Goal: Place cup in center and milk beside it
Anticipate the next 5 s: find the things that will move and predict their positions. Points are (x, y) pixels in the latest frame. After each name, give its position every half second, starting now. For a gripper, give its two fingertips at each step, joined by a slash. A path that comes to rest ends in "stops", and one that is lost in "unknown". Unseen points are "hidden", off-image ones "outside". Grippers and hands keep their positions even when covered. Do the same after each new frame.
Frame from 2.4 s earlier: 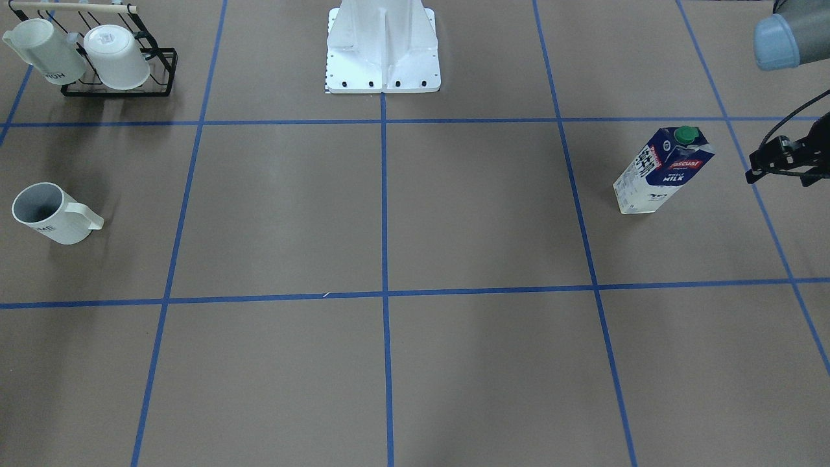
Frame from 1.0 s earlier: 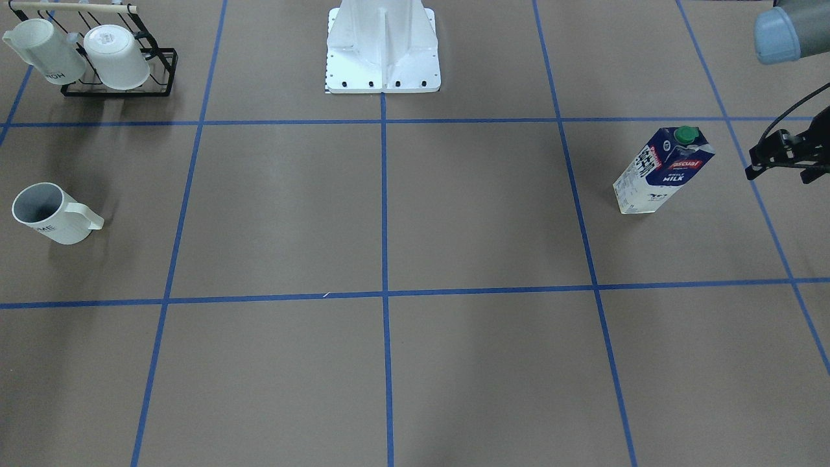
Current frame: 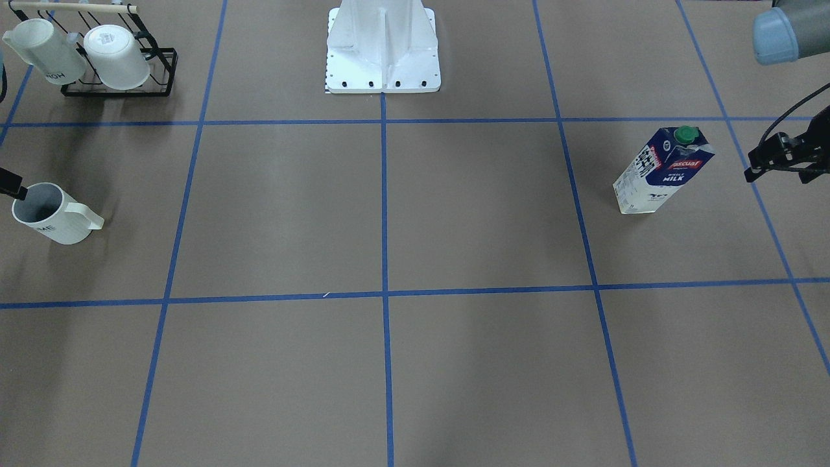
white mug: (56, 214) (56, 214) (56, 214) (57, 214) (65, 214) (72, 214) (137, 233) (234, 262) (328, 284) (380, 282) (383, 281)
robot's right gripper: (27, 181)/outside (41, 185)/outside (45, 189)/outside (48, 192)/(3, 183) (58, 203)/(19, 195) (60, 197)/(51, 195) (87, 201)/(85, 201) (209, 251)/(206, 251) (318, 286)/(315, 287) (353, 278)/(351, 279) (357, 276)/(354, 277)

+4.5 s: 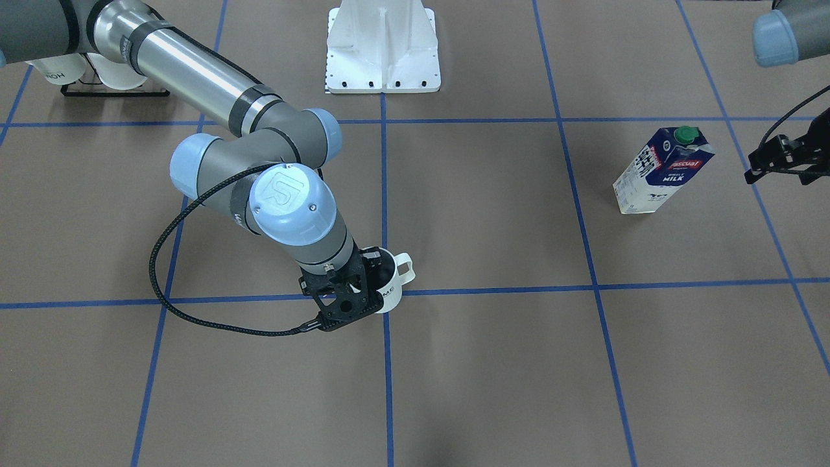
robot's left gripper: (801, 181)/(749, 180) (801, 181)/(750, 179) (801, 181)/(750, 180) (798, 180)/(747, 179) (780, 157)/(732, 163) (737, 156)/(690, 160) (723, 153)/(677, 156) (721, 145)/(675, 148) (719, 149)/(674, 153) (716, 152)/(672, 156) (707, 155)/(663, 160)
robot's right gripper: (353, 278)/(351, 279) (357, 276)/(354, 277) (367, 273)/(349, 280) (363, 281)/(312, 303) (211, 281)/(152, 292) (63, 202)/(3, 204) (46, 191)/outside (52, 193)/outside stops

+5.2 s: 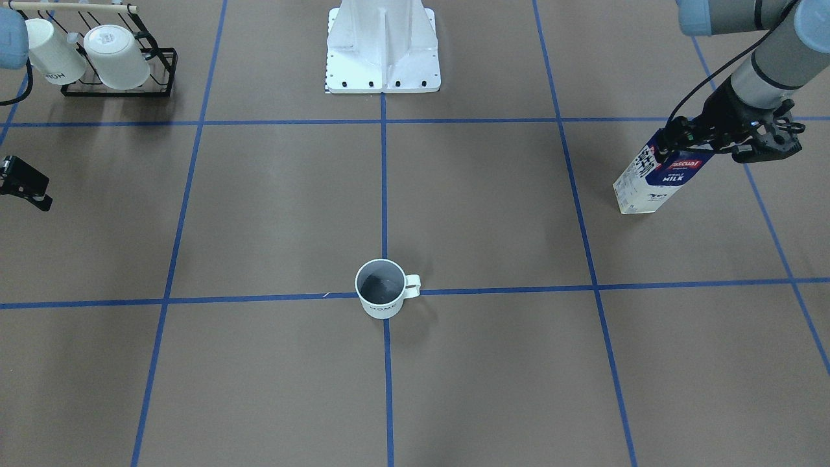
blue and white milk carton: (661, 171) (661, 171) (661, 171) (661, 171) (626, 210) (587, 253) (537, 287) (468, 306) (425, 317) stops
robot's left gripper: (703, 155)/(658, 159) (696, 154)/(651, 157) (698, 153)/(654, 156) (692, 156)/(655, 158) (680, 160)/(650, 160) (643, 197)/(609, 200) (543, 287)/(505, 290) (474, 308)/(436, 309) (447, 296)/(410, 298) (457, 293)/(398, 296) (540, 263)/(478, 266)
robot's right gripper: (51, 192)/outside (23, 169)/outside (18, 163)/outside (18, 163)/outside (16, 163)/outside outside outside stops

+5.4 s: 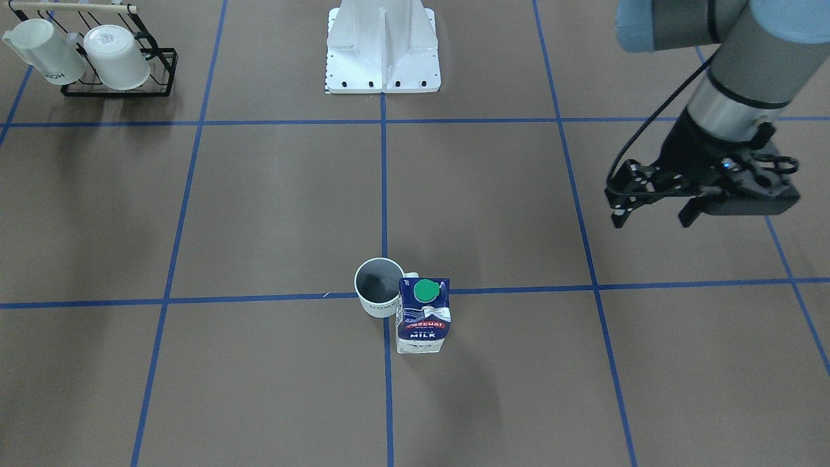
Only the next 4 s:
robot's left gripper: (672, 224)/(611, 224) (812, 189)/(749, 187) outside/(785, 152) outside/(793, 159) outside/(791, 163) outside/(779, 174) (796, 168)/(744, 168) (795, 157)/(745, 157) (795, 170)/(745, 171)

